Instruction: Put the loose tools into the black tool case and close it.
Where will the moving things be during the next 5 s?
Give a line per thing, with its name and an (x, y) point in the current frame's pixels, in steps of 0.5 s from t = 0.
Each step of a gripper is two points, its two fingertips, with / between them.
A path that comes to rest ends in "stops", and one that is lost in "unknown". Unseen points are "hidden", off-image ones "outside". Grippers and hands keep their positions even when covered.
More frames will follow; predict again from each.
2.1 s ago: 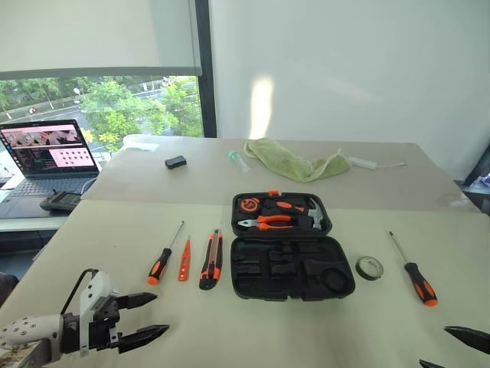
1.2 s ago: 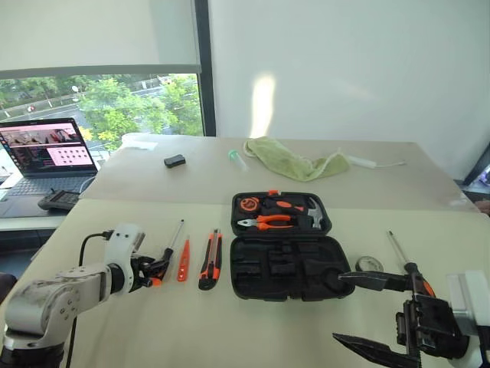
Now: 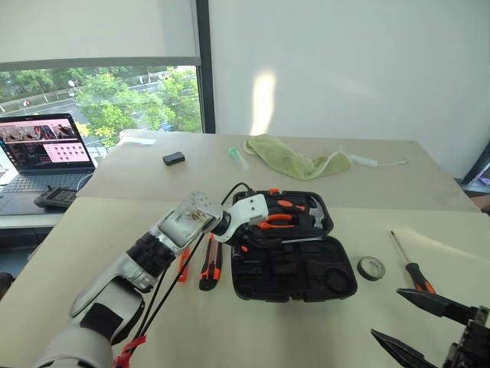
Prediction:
black and orange screwdriver: (274, 244) (271, 245) (271, 244) (272, 245) (273, 246) (269, 245) (267, 245) (270, 245) (263, 245) stops
black and orange screwdriver: (416, 273) (419, 274) (420, 275) (421, 276) (421, 278) (417, 274) (414, 273) (416, 274) (336, 248) (309, 248) (304, 256)
left gripper: (263, 241)/(266, 247) (266, 235)/(269, 240) (272, 231)/(275, 235) (276, 239)/(279, 250) (283, 235)/(288, 258) (288, 232)/(297, 268) (278, 233)/(286, 268) (277, 228)/(285, 262) (255, 223)/(264, 257) (212, 237)/(215, 269) (206, 240)/(211, 273)
right gripper: (396, 291)/(371, 330) (403, 291)/(375, 331) (402, 289)/(372, 328) (400, 280)/(384, 307) (403, 269)/(410, 279) (419, 259)/(422, 262) (403, 273)/(401, 278) (407, 268)/(406, 274) (334, 242)/(334, 251) (311, 244)/(310, 252) (302, 249)/(300, 259)

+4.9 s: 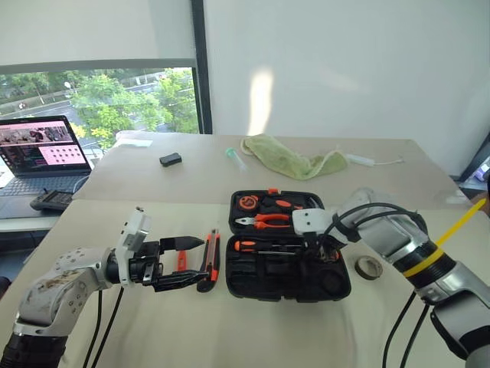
black and orange screwdriver: (266, 245) (260, 248) (258, 249) (255, 249) (260, 250) (265, 250) stops
black and orange screwdriver: (305, 255) (298, 263) (295, 263) (290, 263) (295, 264) (301, 265) stops
orange voltage tester pen: (181, 264) (180, 263) (179, 263) (176, 263) (181, 262) (187, 261) (186, 261) (207, 260) (234, 259) (262, 258) (259, 263)
roll of black tape: (368, 268) (367, 267) (364, 266) (357, 264) hidden hidden hidden hidden hidden (372, 271) (372, 271)
black tool case: (284, 248) (277, 254) (275, 253) (270, 253) (276, 255) (283, 255) stops
left gripper: (205, 242)/(210, 274) (211, 233)/(218, 265) (209, 232)/(221, 260) (203, 231)/(221, 253) (165, 265)/(180, 258) (178, 267)/(194, 259) (190, 246)/(214, 242) (205, 253)/(223, 252) (232, 254)/(241, 256) (260, 255)/(260, 261) (258, 260)/(258, 268)
right gripper: (305, 251)/(303, 258) (292, 242)/(288, 261) (284, 247)/(281, 255) (277, 259)/(275, 265) (288, 248)/(279, 274) (301, 255)/(295, 294) (303, 257)/(297, 295) (313, 261)/(304, 299) (324, 266)/(312, 304) (335, 271)/(320, 309) (340, 274)/(325, 311)

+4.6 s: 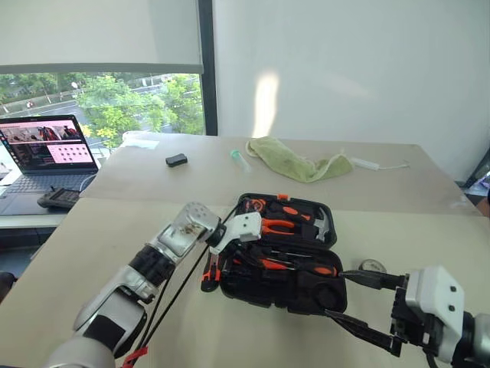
left gripper: (260, 261)/(261, 268) (257, 260)/(258, 268) (253, 259)/(254, 268) (257, 249)/(256, 261) (252, 244)/(251, 249) (243, 244)/(242, 249) (250, 249)/(249, 253) (254, 251)/(252, 256) (258, 255)/(256, 260) stops

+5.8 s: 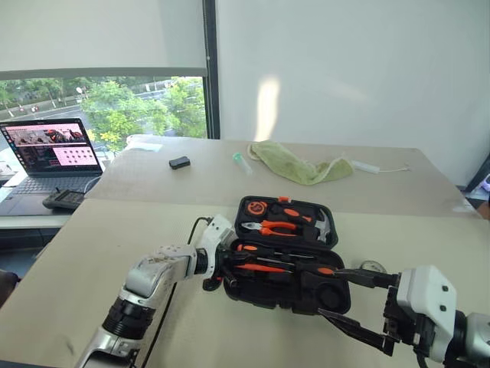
black and orange screwdriver: (269, 251) (266, 254) (265, 257) (268, 260) (271, 263) (274, 253) (273, 246) stops
orange voltage tester pen: (261, 268) (259, 270) (258, 273) (262, 276) (266, 279) (267, 269) (264, 261) stops
orange and black utility knife: (215, 261) (214, 265) (213, 267) (215, 267) (216, 266) (219, 262) (216, 262) (217, 262) (219, 261) (227, 229) (276, 276)
black tool case: (286, 257) (284, 259) (283, 262) (287, 264) (290, 267) (291, 259) (290, 253) stops
left gripper: (256, 256)/(256, 261) (252, 259)/(250, 264) (248, 264)/(247, 268) (253, 269)/(251, 273) (257, 274)/(256, 279) (262, 260)/(260, 264) (261, 248)/(259, 253) (227, 247)/(240, 258) (210, 265)/(231, 267) (219, 230)/(231, 241) (259, 271)/(260, 284)
right gripper: (334, 273)/(318, 310) (333, 278)/(319, 316) (333, 280)/(319, 317) (332, 279)/(317, 315) (331, 279)/(315, 314) (330, 281)/(315, 317) (325, 280)/(311, 318) (316, 270)/(303, 307) (311, 268)/(299, 304) (317, 268)/(305, 304) (347, 286)/(331, 320)

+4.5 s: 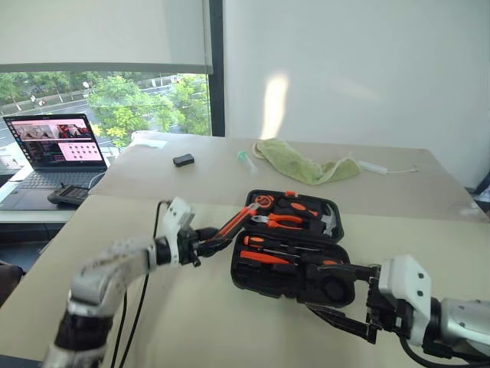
orange and black utility knife: (227, 229) (276, 276) (274, 279) (275, 280) (274, 282) (273, 282) stops
roll of black tape: (378, 275) (377, 274) (375, 274) (376, 274) (374, 276) (373, 274) (373, 272) (367, 274) (352, 279) (336, 284) (331, 285)
left gripper: (219, 230)/(231, 241) (259, 271)/(260, 284) (266, 251)/(265, 280) (276, 261)/(274, 270) (271, 269)/(270, 273) (266, 265)/(265, 281) (261, 258)/(262, 289) (259, 256)/(262, 295) (261, 254)/(265, 296) (262, 251)/(268, 297) (237, 197)/(251, 214)
right gripper: (317, 268)/(305, 304) (347, 286)/(331, 320) (356, 292)/(338, 328) (353, 289)/(335, 325) (351, 276)/(332, 308) (359, 270)/(341, 296) (369, 266)/(353, 286) (365, 267)/(356, 284) (350, 273)/(342, 288) (335, 278)/(328, 292) (329, 223)/(326, 230)

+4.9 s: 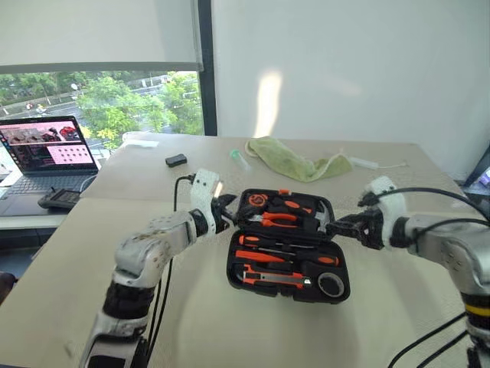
black and orange screwdriver: (270, 243) (272, 244) (272, 243) (268, 243) (264, 243) (257, 249) hidden hidden hidden hidden hidden
black and orange screwdriver: (305, 257) (308, 258) (307, 258) (303, 257) (299, 258) (292, 266) hidden hidden hidden hidden hidden
orange voltage tester pen: (261, 257) (263, 258) (263, 258) (259, 257) (254, 257) (247, 264) hidden hidden hidden hidden hidden
orange and black utility knife: (271, 278) (273, 279) (273, 279) (269, 278) (263, 279) (256, 288) hidden hidden hidden hidden hidden
roll of black tape: (331, 285) (333, 287) (333, 287) (328, 285) (323, 287) (317, 297) hidden hidden hidden hidden hidden
black tool case: (287, 247) (290, 248) (289, 248) (285, 247) (281, 245) (277, 248) (273, 266) (270, 288) (261, 271) (252, 253) (243, 239)
left gripper: (237, 196)/(252, 215) (238, 202)/(245, 211) (240, 207)/(245, 211) (242, 209)/(247, 215) (235, 207)/(237, 216) (225, 210)/(225, 217) (207, 218)/(213, 230) (191, 225)/(204, 245) (202, 221)/(213, 237) (214, 218)/(221, 228) (228, 218)/(234, 231)
right gripper: (328, 224)/(326, 231) (330, 220)/(327, 225) (330, 220)/(327, 224) (329, 224)/(327, 229) (330, 224)/(327, 229) (335, 233)/(332, 238) (348, 259)/(341, 271) (362, 301)/(350, 325) (340, 282)/(329, 300) (318, 263)/(308, 275) (298, 248)/(286, 261)

